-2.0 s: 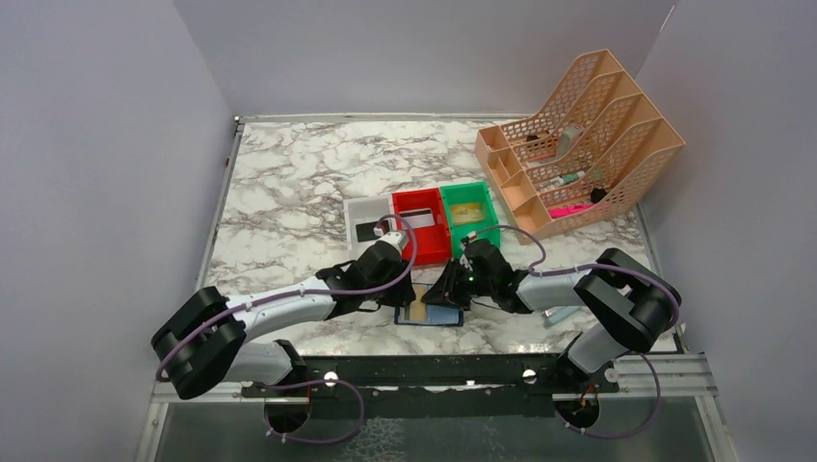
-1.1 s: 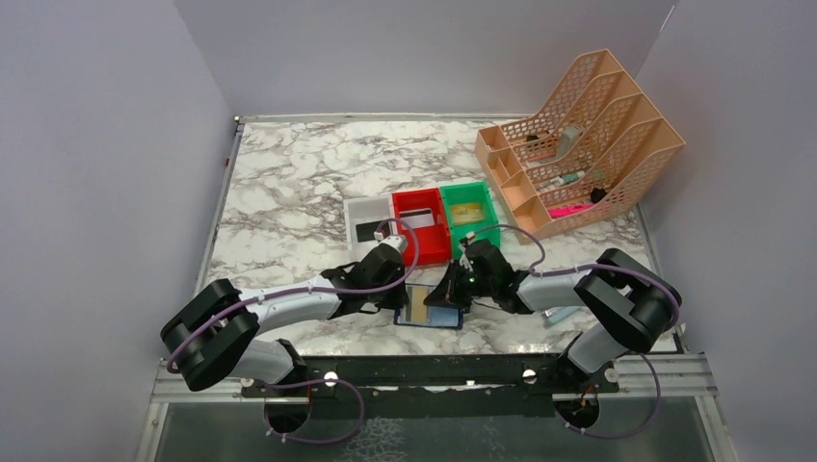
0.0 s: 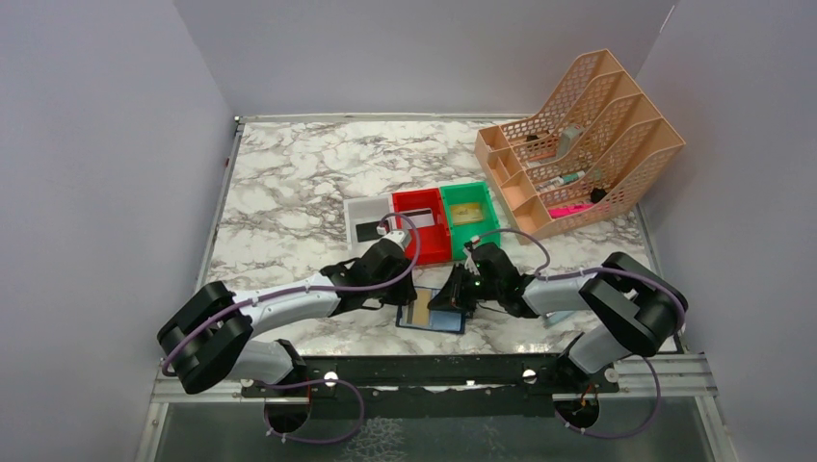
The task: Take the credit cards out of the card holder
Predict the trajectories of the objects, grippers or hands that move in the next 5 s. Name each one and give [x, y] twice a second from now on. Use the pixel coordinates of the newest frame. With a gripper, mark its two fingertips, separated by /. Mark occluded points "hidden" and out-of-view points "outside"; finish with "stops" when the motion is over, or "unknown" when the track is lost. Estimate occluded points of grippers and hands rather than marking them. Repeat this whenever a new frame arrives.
gold credit card: [419, 306] [417, 307] [415, 308] [415, 308] [415, 308] [416, 308] [418, 308] [426, 309] [433, 309] stops
robot's left gripper: [408, 295]/[416, 296] [410, 303]/[417, 305] [412, 305]/[418, 306] [405, 302]/[415, 303] [403, 302]/[413, 303] [406, 303]/[409, 304] [408, 303]/[408, 303] [409, 304]/[409, 304] [407, 304]/[410, 304] [420, 297]/[432, 299] [424, 309]/[430, 311]

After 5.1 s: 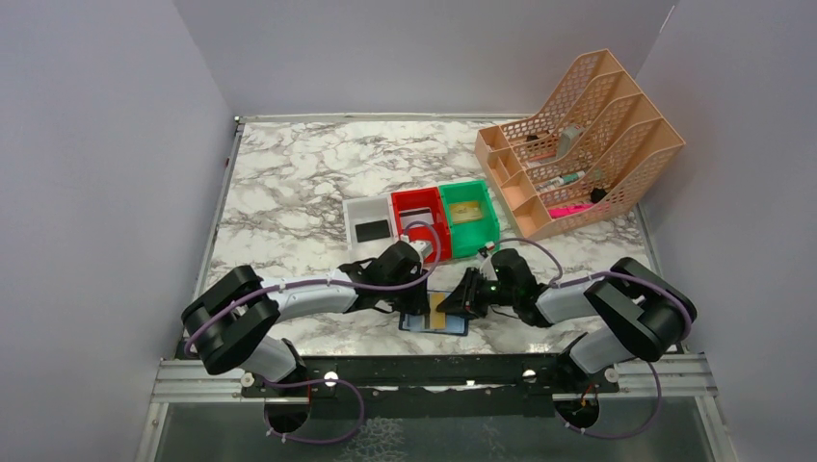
gold credit card: [435, 310] [435, 310] [435, 310] [435, 310] [438, 310] [449, 297] [468, 266] [479, 236] [464, 213] [461, 213] hidden
robot's left gripper: [424, 310]/[430, 312] [424, 310]/[429, 312] [424, 310]/[429, 312] [424, 310]/[429, 312] [423, 310]/[428, 311] [411, 303]/[424, 306] [381, 272]/[411, 279] [329, 254]/[367, 256] stops
robot's right gripper: [438, 308]/[441, 311] [438, 308]/[441, 311] [439, 309]/[440, 309] [439, 309]/[440, 310] [441, 309]/[441, 309] [449, 303]/[449, 303] [466, 271]/[466, 271] [483, 240]/[483, 240] [472, 211]/[472, 211] [473, 205]/[473, 205] [465, 205]/[465, 205]

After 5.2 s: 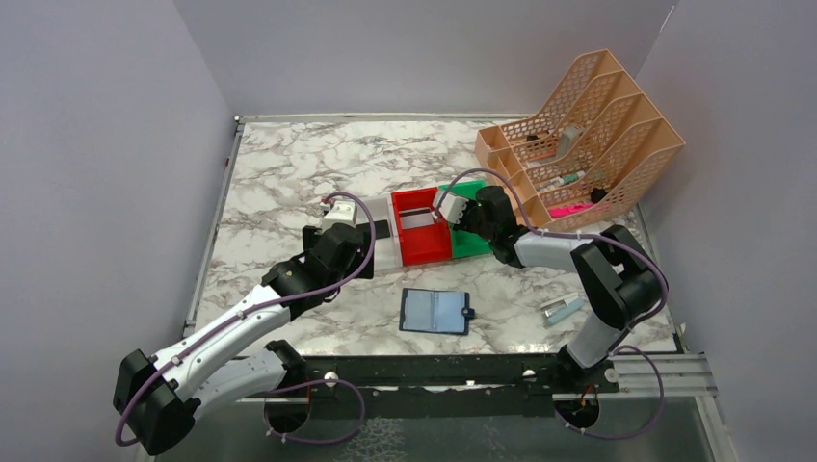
robot's right gripper: [465, 206]/[465, 206] [466, 212]/[467, 210] [467, 215]/[468, 211] [463, 206]/[471, 195] [438, 271]/[450, 268] [419, 299]/[435, 294] [409, 311]/[425, 305] [413, 306]/[420, 304] [416, 304]/[417, 304] [409, 310]/[430, 303] [414, 308]/[417, 307]

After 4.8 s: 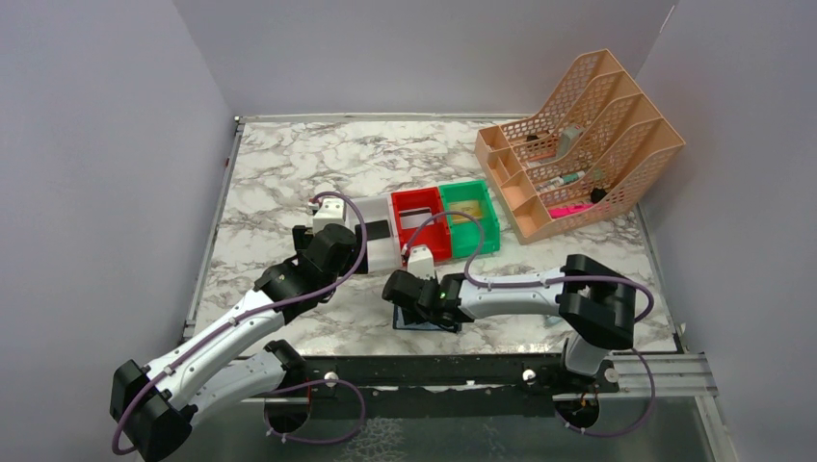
robot's left gripper: [320, 250]/[360, 250] [326, 252]/[365, 253] [371, 279]/[402, 280] [395, 294]/[418, 295] [413, 301]/[427, 301] [423, 300]/[435, 300] [437, 307]/[446, 308] [426, 285]/[438, 286] [366, 278]/[399, 274] [341, 276]/[375, 266] [339, 276]/[372, 266]
robot's right gripper: [408, 311]/[423, 306] [414, 309]/[414, 309] [415, 308]/[415, 308] [417, 308]/[417, 308] [419, 307]/[419, 307] [434, 300]/[442, 301] [464, 286]/[472, 288] [453, 291]/[462, 292] [429, 297]/[440, 295] [405, 320]/[420, 311] [401, 323]/[420, 311]

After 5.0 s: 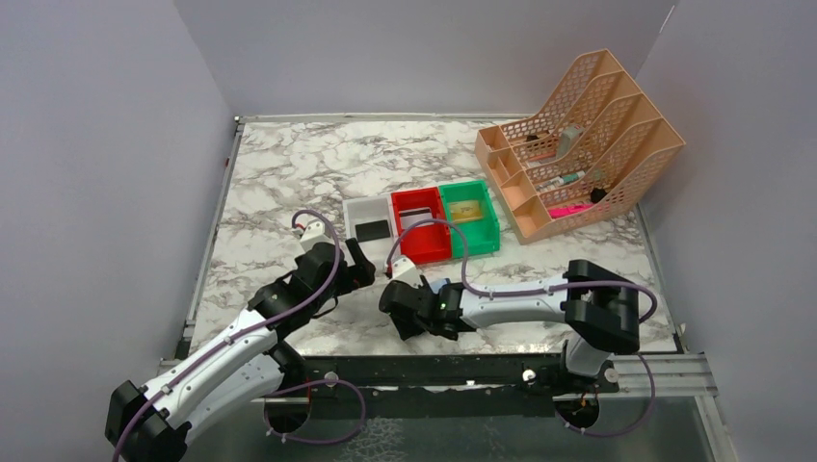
dark blue card holder: [425, 309] [425, 308] [427, 308] [439, 300] [446, 296] stops
robot's left gripper: [339, 276]/[372, 266] [340, 277]/[372, 267] [344, 279]/[376, 269] [377, 281]/[406, 277] [403, 290]/[427, 290] [429, 293]/[452, 298] [437, 292]/[458, 296] [438, 290]/[454, 293] [418, 288]/[437, 290] [385, 273]/[413, 273] [367, 272]/[397, 268]
robot's right gripper: [401, 323]/[420, 311] [406, 318]/[412, 314] [418, 313]/[418, 313] [429, 302]/[430, 301] [442, 296]/[443, 296] [456, 287]/[461, 288] [475, 289]/[483, 290] [456, 278]/[460, 279] [465, 294]/[469, 294] [440, 290]/[452, 288] [425, 299]/[440, 294]

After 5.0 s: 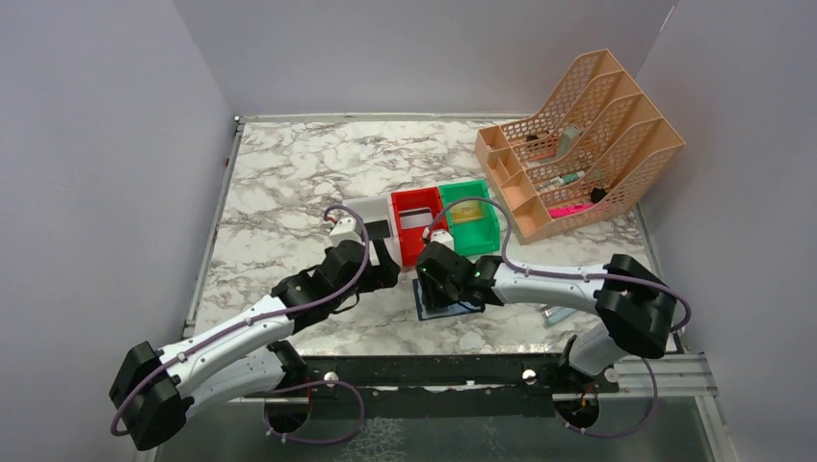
dark blue card holder: [449, 295] [448, 295] [444, 295] [443, 296] [443, 297] [442, 298] [439, 300] [434, 301] stops
robot's left gripper: [367, 271]/[398, 268] [365, 274]/[396, 269] [366, 277]/[397, 272] [374, 281]/[404, 278] [387, 283]/[416, 282] [387, 284]/[416, 283] [386, 285]/[416, 284] [388, 288]/[418, 287] [396, 288]/[420, 287] stops
robot's right gripper: [425, 299]/[440, 294] [428, 300]/[444, 296] [434, 297]/[434, 297] [433, 297]/[433, 297] [433, 294]/[435, 294] [429, 295]/[438, 293] [430, 298]/[432, 297] [423, 299]/[425, 299] stops

